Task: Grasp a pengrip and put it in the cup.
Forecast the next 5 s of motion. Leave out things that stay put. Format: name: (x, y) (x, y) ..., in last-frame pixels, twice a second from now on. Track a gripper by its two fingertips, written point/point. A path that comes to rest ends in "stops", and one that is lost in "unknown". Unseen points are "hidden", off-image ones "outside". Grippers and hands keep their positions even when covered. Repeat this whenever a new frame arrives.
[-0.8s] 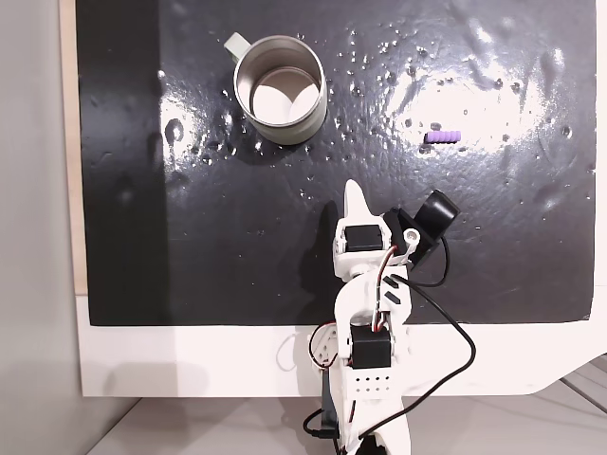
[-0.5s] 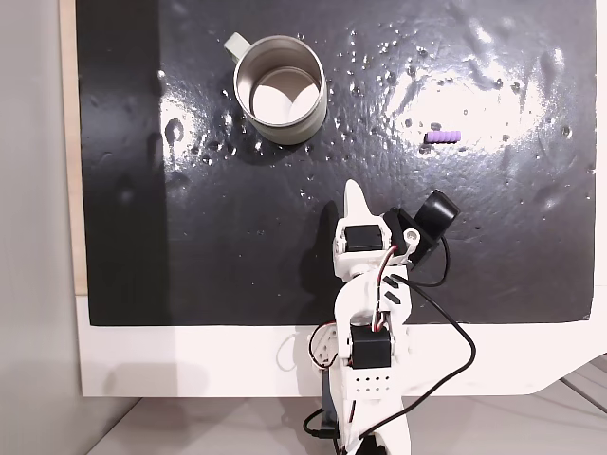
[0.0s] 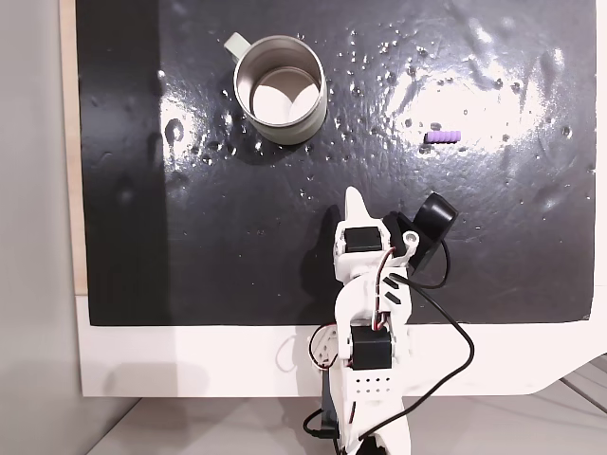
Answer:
gripper: (371, 182)/(371, 182) (424, 175)/(408, 172) (449, 167)/(419, 162) (466, 155)/(436, 155) (474, 135)/(446, 137) (478, 132)/(452, 133) (457, 130)/(436, 132) (457, 132)/(456, 132) (499, 98)/(497, 98) (452, 75)/(450, 75) (333, 57)/(331, 57)

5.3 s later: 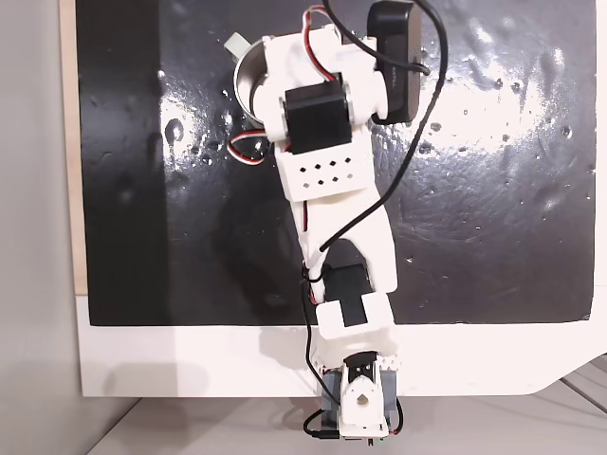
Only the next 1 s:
gripper: (308, 50)/(306, 50) (294, 49)/(254, 57) (297, 55)/(235, 68)

